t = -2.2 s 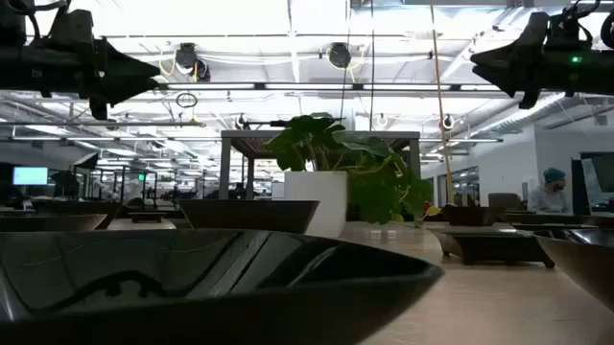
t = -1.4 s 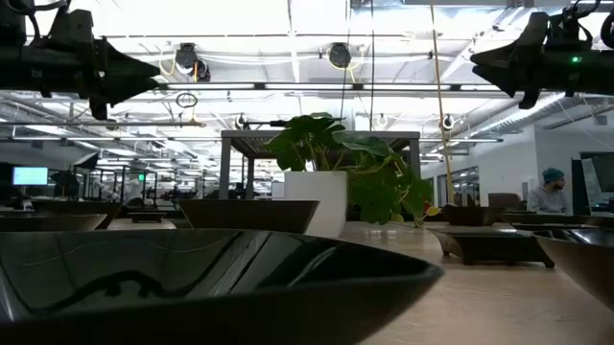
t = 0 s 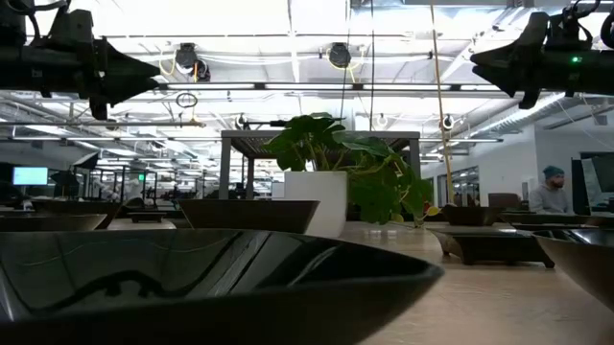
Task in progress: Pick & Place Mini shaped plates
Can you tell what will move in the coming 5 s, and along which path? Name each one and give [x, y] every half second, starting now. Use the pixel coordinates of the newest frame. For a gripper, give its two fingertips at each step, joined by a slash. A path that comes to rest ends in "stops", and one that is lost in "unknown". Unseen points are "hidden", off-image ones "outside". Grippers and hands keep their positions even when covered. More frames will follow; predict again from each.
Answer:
robot's left gripper: [160, 81]/[160, 71] [160, 81]/[160, 71] [160, 81]/[160, 71] [160, 81]/[160, 71] [160, 81]/[160, 71] [160, 81]/[160, 71] [160, 81]/[160, 71] [160, 81]/[160, 70] [159, 73]/[159, 61] [159, 62]/[157, 50] [175, 90]/[177, 84]
robot's right gripper: [470, 77]/[473, 86] [470, 77]/[473, 86] [470, 77]/[473, 86] [470, 77]/[473, 86] [470, 77]/[473, 86] [471, 74]/[473, 83] [476, 58]/[469, 71] [475, 61]/[468, 74] [470, 91]/[464, 104] [468, 97]/[463, 108] [461, 105]/[461, 113]

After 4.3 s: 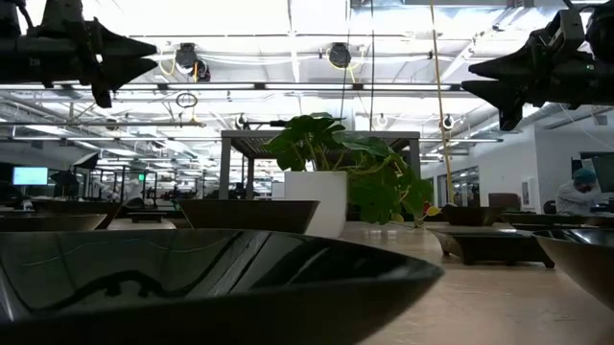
small black footed plate: [147, 218] [147, 218] [147, 218] [147, 218] [147, 218] [147, 218] [148, 218] [150, 213] [181, 162] [230, 108] [267, 117]
robot's left gripper: [158, 60]/[157, 48] [167, 72]/[167, 62] [162, 132]/[166, 131] [139, 193]/[142, 199] [149, 210]/[154, 214] [150, 211]/[157, 214] [150, 224]/[157, 227] [160, 214]/[161, 214] [188, 161]/[188, 161] [238, 99]/[238, 99] [277, 118]/[277, 119]
robot's right gripper: [469, 93]/[464, 106] [463, 102]/[461, 111] [461, 105]/[461, 113] [461, 108]/[463, 116] stops

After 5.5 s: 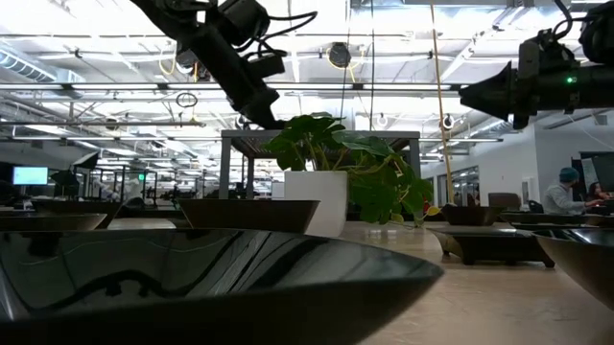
black rectangular mini dish: [471, 216] [471, 216] [471, 216] [471, 216] [471, 216] [471, 216] [472, 216] [462, 161] [395, 104] [371, 125] [369, 127]
robot's left gripper: [278, 132]/[279, 133] [277, 127]/[283, 129] [286, 66]/[294, 62] [296, 38]/[303, 31] [296, 39]/[302, 33] stops
robot's right gripper: [461, 113]/[463, 120] [461, 114]/[463, 121] [468, 141]/[475, 143] [460, 176]/[469, 175] [452, 197]/[468, 195] [455, 214]/[468, 211] [460, 213]/[461, 213] [448, 152]/[448, 152] [387, 98]/[387, 98] [368, 126]/[368, 126] [377, 89]/[382, 91]

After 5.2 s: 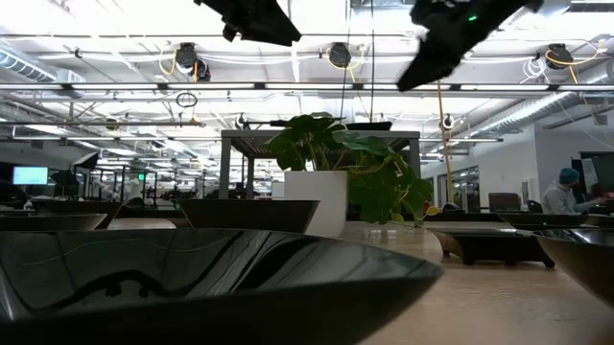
black oval mini dish: [543, 221] [543, 221] [543, 221] [542, 219] [537, 208] [488, 139] [399, 71] [339, 94] [341, 113] [338, 118] hidden
robot's left gripper: [294, 42]/[300, 37] [292, 47]/[298, 42] [290, 52]/[296, 47] [289, 53]/[295, 48] [287, 56]/[293, 51] [287, 55]/[293, 51] [287, 55]/[293, 51] [277, 52]/[282, 48] [270, 42]/[275, 37] stops
robot's right gripper: [399, 89]/[402, 93] [481, 156]/[482, 160] [517, 223]/[525, 222] [525, 239]/[525, 237] [526, 216]/[526, 216] [493, 132]/[493, 132] [389, 66]/[389, 66] [330, 106]/[330, 106] [324, 131]/[324, 131] [321, 128]/[321, 126] [315, 115]/[316, 108]

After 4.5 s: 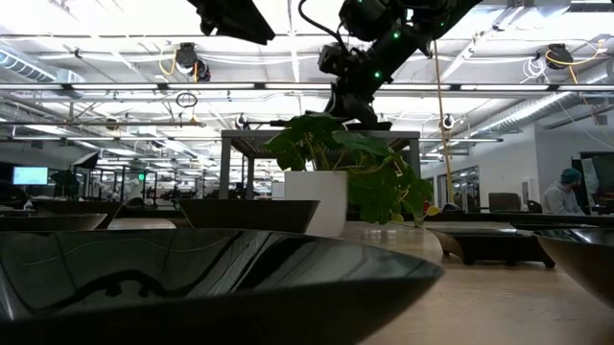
black flared mini dish: [77, 214] [77, 214] [77, 214] [77, 214] [77, 214] [75, 214] [70, 213] [107, 203] [139, 201] [151, 209] [150, 215]
robot's left gripper: [270, 42]/[275, 37] [269, 43]/[275, 38] [226, 86]/[227, 77] [152, 154]/[155, 149] [121, 185]/[127, 186] [85, 210]/[92, 213] [74, 218]/[77, 220] [98, 202]/[99, 202] [166, 197]/[166, 197] [164, 211]/[167, 210] [193, 165]/[200, 153]
robot's right gripper: [321, 128]/[321, 126] [315, 111]/[316, 104] [348, 48]/[349, 46] [371, 17]/[370, 19] [373, 28]/[372, 29] [374, 43]/[373, 43] [374, 43]/[372, 42] [374, 43]/[372, 42] [374, 43]/[372, 42] [375, 44]/[373, 44] [397, 62]/[394, 66]

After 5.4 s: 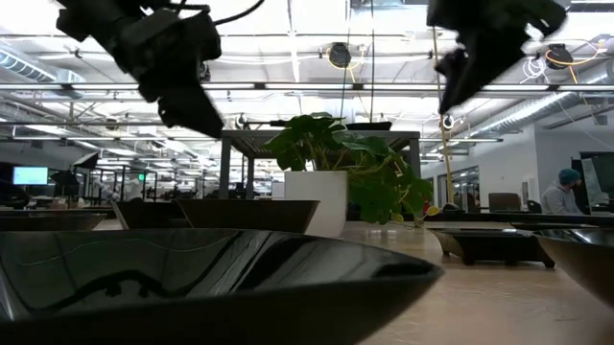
black square mini plate: hidden hidden hidden [226, 193] [248, 138] [270, 92] [270, 109] [270, 117] [270, 123] hidden hidden
robot's left gripper: [224, 138]/[222, 127] [215, 194]/[195, 199] [210, 229]/[190, 241] [224, 213]/[222, 214] [246, 140]/[246, 140] [291, 78]/[291, 78] [279, 109]/[279, 109] [283, 122]/[284, 122] [282, 122]/[283, 123] [282, 122]/[283, 123] [284, 106]/[288, 109]
robot's right gripper: [452, 114]/[442, 119] [457, 138]/[446, 141] [446, 129]/[435, 133] [446, 129]/[435, 133] [447, 130]/[435, 133] [446, 130]/[434, 133] [440, 130]/[428, 131] [427, 134]/[421, 132] stops

